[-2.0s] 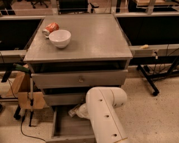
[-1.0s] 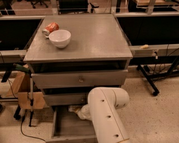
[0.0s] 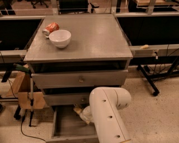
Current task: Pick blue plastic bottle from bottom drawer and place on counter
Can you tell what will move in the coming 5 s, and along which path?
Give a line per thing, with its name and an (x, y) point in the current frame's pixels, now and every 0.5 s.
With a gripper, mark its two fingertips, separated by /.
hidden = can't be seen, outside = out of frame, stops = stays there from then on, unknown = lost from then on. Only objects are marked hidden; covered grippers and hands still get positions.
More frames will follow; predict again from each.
robot gripper: (74, 108)/(88, 124) (74, 108)/(88, 122) (72, 109)/(85, 118) (71, 110)/(82, 116) (70, 111)/(81, 115) (68, 113)/(79, 114) (67, 114)/(78, 113) (67, 114)/(78, 113) (68, 113)/(79, 113) (70, 113)/(81, 112) (74, 113)/(83, 111)

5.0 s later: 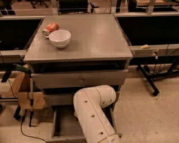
robot gripper: (74, 113)/(83, 111) (75, 113)/(83, 111) (75, 113)/(82, 110) (74, 113)/(81, 110) (74, 113)/(80, 111) (73, 114)/(78, 111) (72, 115)/(76, 112) (71, 116)/(76, 112) (67, 117)/(76, 112) (65, 117)/(76, 112) (65, 117)/(77, 112)

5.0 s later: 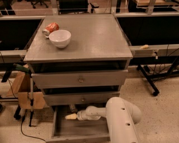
robot gripper: (65, 117)/(77, 112) (66, 119)/(77, 112) (66, 121)/(77, 111) (66, 123)/(80, 110) (67, 123)/(81, 109) (70, 124)/(83, 109) (67, 123)/(80, 108) (65, 122)/(78, 108) (64, 121)/(78, 107) (64, 120)/(79, 107) (66, 117)/(78, 107)

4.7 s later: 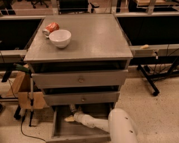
clear plastic bottle with blue label: (73, 108) (72, 108) (71, 109) (71, 109) (72, 109) (78, 111) (84, 112) (89, 113) (91, 114) (94, 114) (100, 114)
robot gripper: (65, 120)/(80, 106) (67, 115)/(77, 108) (69, 114)/(76, 109) (70, 114)/(76, 109) (71, 115)/(77, 110) (78, 117)/(84, 111) (84, 119)/(90, 112) (90, 120)/(96, 113) (92, 121)/(98, 113) (95, 121)/(101, 113) (101, 121)/(107, 113)

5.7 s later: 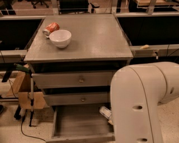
clear plastic bottle with blue label: (107, 113) hidden (114, 116) (122, 110) (129, 104) (135, 95) (137, 82) (143, 78) (149, 74) (155, 67) (158, 54)
robot gripper: (108, 121)/(115, 113) (113, 121)/(120, 113) (116, 124)/(124, 115) (124, 119)/(132, 109) (132, 113)/(140, 103) (137, 105)/(145, 94) (138, 91)/(147, 80) (144, 88)/(153, 76) (149, 84)/(160, 73) (154, 78)/(166, 66) (156, 65)/(169, 52)

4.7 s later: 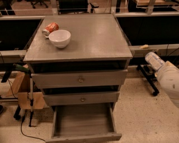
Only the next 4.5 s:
clear plastic bottle with blue label: (156, 63) (155, 50) (148, 40) (138, 40) (136, 42) (131, 40) (119, 33) (114, 33) (110, 34) (105, 34)
robot gripper: (156, 74)/(168, 62) (154, 62)/(167, 48) (147, 53)/(161, 38) (138, 52)/(150, 37) (136, 54)/(148, 39) (130, 52)/(142, 37) (118, 47)/(130, 32) (113, 47)/(125, 34) (109, 47)/(121, 35) (104, 47)/(116, 37)

